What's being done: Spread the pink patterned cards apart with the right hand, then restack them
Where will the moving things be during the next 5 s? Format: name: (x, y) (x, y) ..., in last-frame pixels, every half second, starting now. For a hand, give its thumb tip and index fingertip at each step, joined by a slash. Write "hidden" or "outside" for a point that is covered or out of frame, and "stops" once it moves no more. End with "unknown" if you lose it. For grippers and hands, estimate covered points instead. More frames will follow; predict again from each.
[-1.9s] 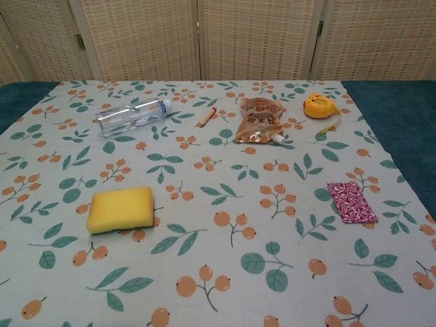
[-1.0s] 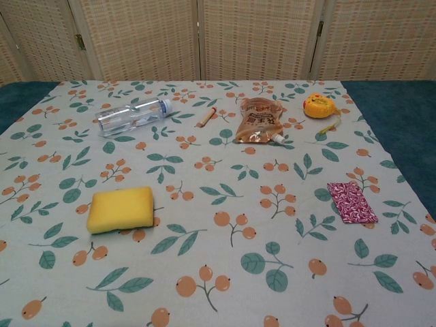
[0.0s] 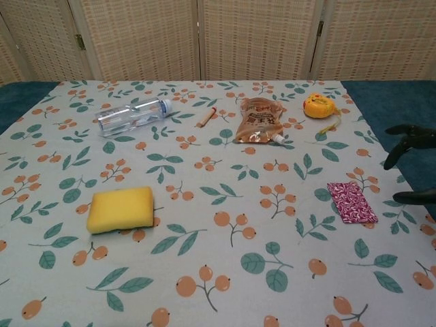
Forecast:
pink patterned card: (352, 202) (352, 202) (352, 202) (327, 206) (309, 208) (310, 208) (310, 208) (306, 208) (296, 207) (295, 208) (299, 215)
pink patterned card: (352, 202) (352, 202) (352, 202) (342, 204) (334, 204) (334, 204) (334, 204) (327, 205) (309, 206) stops
right robot hand: (394, 198)/(386, 168) (363, 214)/(360, 187) (362, 219)/(360, 193) (334, 227)/(333, 198) (302, 234)/(302, 204) (338, 227)/(338, 198) (356, 225)/(356, 196) (342, 231)/(342, 202) (319, 233)/(318, 202) (304, 225)/(303, 195) (299, 239)/(298, 207)

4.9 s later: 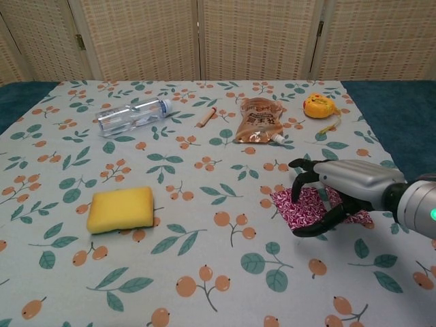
pink patterned card: (295, 210) (316, 235) (319, 240) (322, 248) (329, 260) (332, 264) stops
pink patterned card: (348, 204) (348, 204) (348, 204) (348, 204) (348, 204) (348, 204) (348, 204) (348, 204) (348, 203) (351, 202) (353, 212)
right robot hand: (294, 232)/(294, 202) (320, 266)/(313, 228) (317, 265)/(311, 228) (316, 269)/(310, 231) (335, 262)/(324, 219) (350, 232)/(333, 187) (352, 222)/(333, 177) (352, 225)/(334, 180) (352, 225)/(334, 182) (358, 224)/(337, 181) (366, 236)/(339, 189)

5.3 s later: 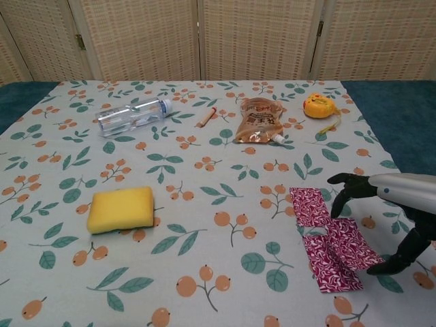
pink patterned card: (311, 207) (311, 207) (311, 207) (311, 207) (311, 207) (311, 207) (310, 206) (312, 205) (320, 210) (331, 238) (331, 259)
pink patterned card: (352, 244) (332, 262) (330, 260) (328, 265) stops
right robot hand: (368, 271)/(334, 217) (348, 290)/(317, 236) (342, 286)/(314, 231) (344, 292)/(314, 233) (343, 242)/(317, 189) (323, 226)/(302, 182) (314, 226)/(296, 184) (315, 226)/(297, 184) (328, 233)/(303, 188) (343, 265)/(307, 211) (343, 290)/(305, 231)

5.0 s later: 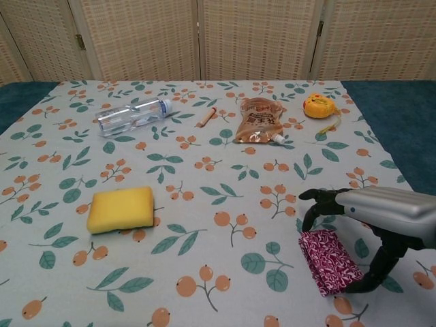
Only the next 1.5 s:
right robot hand: (343, 290)/(305, 231) (347, 295)/(306, 235) (345, 291)/(304, 230) (348, 279)/(305, 214)

